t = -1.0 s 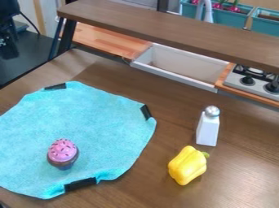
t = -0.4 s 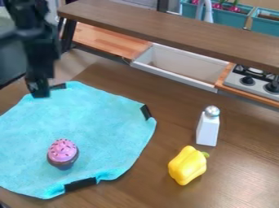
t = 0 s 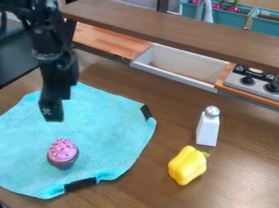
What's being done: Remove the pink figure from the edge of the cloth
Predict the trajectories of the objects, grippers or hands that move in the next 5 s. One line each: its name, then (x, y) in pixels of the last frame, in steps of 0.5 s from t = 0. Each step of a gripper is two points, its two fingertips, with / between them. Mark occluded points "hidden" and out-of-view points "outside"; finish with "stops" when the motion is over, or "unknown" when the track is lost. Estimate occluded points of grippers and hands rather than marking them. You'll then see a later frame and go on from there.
pink frosted toy cupcake: (63, 154) (63, 154) (63, 154) (63, 154) (63, 154) (62, 155) (61, 155) (63, 154) (63, 154) (69, 156) (95, 164)
black robot gripper: (54, 121)/(58, 109) (56, 141)/(59, 127) (58, 152)/(63, 138) (60, 154)/(64, 140) (61, 155)/(65, 142) (60, 156)/(63, 142) (55, 156)/(60, 142) (53, 152)/(58, 138) (55, 159)/(64, 144) (63, 163)/(73, 147) (89, 173)/(99, 156)

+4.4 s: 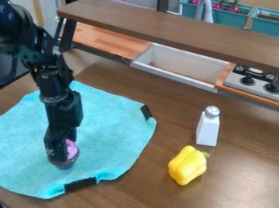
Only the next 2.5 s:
pink frosted toy cupcake: (64, 154) (90, 163) (117, 171) (138, 188) (142, 192) (142, 192)
black robot gripper: (58, 162)/(68, 145) (84, 171)/(94, 154) (109, 181)/(120, 163) (131, 200)/(142, 181) (134, 198)/(143, 178) (125, 184)/(132, 165)

